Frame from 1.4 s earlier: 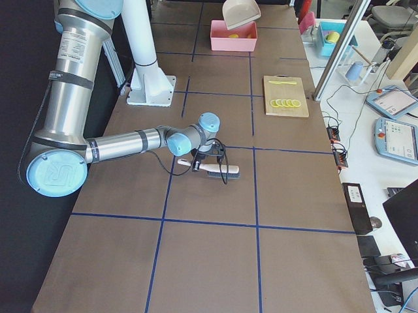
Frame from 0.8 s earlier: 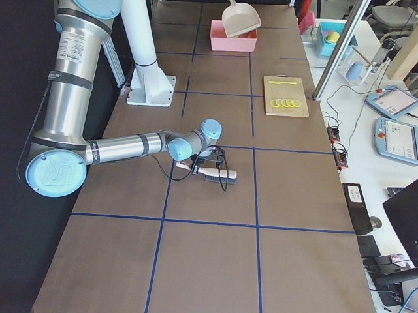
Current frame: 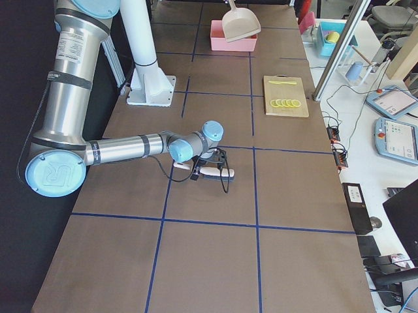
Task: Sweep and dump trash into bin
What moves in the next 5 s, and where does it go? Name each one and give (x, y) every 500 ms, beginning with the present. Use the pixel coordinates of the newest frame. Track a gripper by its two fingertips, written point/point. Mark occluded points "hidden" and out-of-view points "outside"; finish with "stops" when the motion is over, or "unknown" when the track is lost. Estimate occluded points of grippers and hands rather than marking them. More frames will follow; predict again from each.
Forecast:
beige dustpan: (240, 22) (233, 33) (226, 44) (222, 57) (221, 69) (219, 76) stops
robot's left gripper: (232, 7)/(227, 9) (229, 18)/(224, 19) (224, 28)/(219, 28) (223, 42)/(219, 42) (224, 57)/(219, 57) (223, 63)/(218, 63) (224, 63)/(217, 62) (229, 59)/(216, 59) (232, 49)/(219, 50) (245, 21)/(236, 27) (241, 1)/(237, 7)
robot's right gripper: (196, 165)/(193, 179) (208, 162)/(204, 179) (218, 168)/(215, 185) (226, 170)/(227, 189) (226, 173)/(228, 193) (226, 174)/(228, 194) (226, 174)/(229, 193) (227, 174)/(229, 193) (228, 173)/(230, 192) (233, 166)/(236, 186) (232, 173)/(234, 193)

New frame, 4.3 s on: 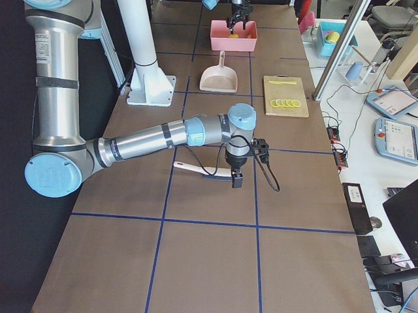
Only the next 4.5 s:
robot's left gripper: (242, 31)/(231, 35) (243, 5)/(238, 12) outside/(232, 3) outside/(230, 3) outside/(231, 4) stops
robot's right gripper: (232, 167)/(235, 187) (233, 170)/(235, 190) (230, 178)/(230, 199) (227, 182)/(226, 203) (226, 184)/(225, 206) (223, 188)/(222, 210) (220, 193)/(218, 216) (226, 201)/(223, 224) (229, 200)/(226, 224) (229, 200)/(226, 223)

